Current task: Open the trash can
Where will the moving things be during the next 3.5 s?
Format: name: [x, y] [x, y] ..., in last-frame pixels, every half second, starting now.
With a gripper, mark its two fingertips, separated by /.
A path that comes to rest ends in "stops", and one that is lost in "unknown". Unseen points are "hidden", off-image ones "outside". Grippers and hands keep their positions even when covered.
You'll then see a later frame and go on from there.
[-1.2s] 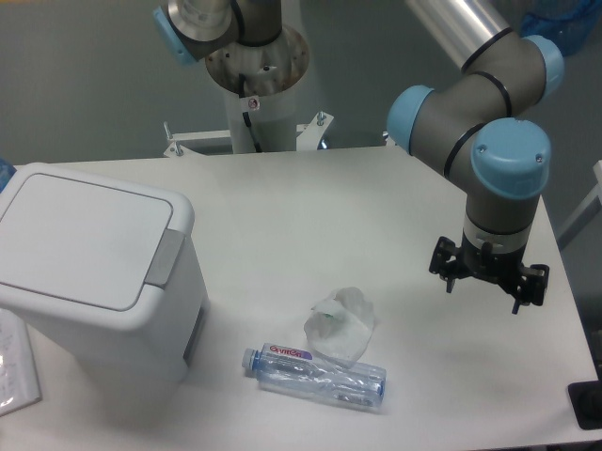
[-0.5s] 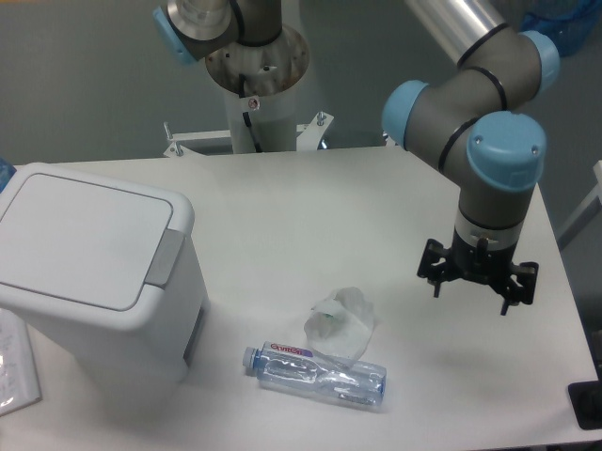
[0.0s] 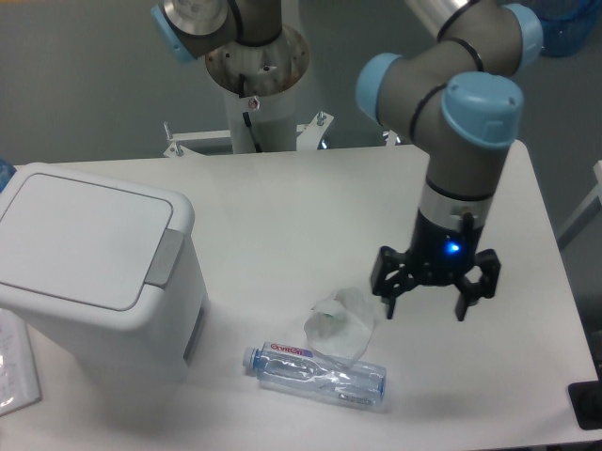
white trash can lid: [83, 241] [83, 241] [83, 241] [83, 241] [83, 241] [65, 228] [18, 193] [10, 197]
gripper: [461, 313]/[396, 313] [378, 318]/[308, 305] [267, 291]/[197, 269] [242, 296]/[173, 273] [236, 290]/[168, 266] [235, 290]/[168, 267] [235, 289]/[168, 267] [292, 285]/[219, 266]

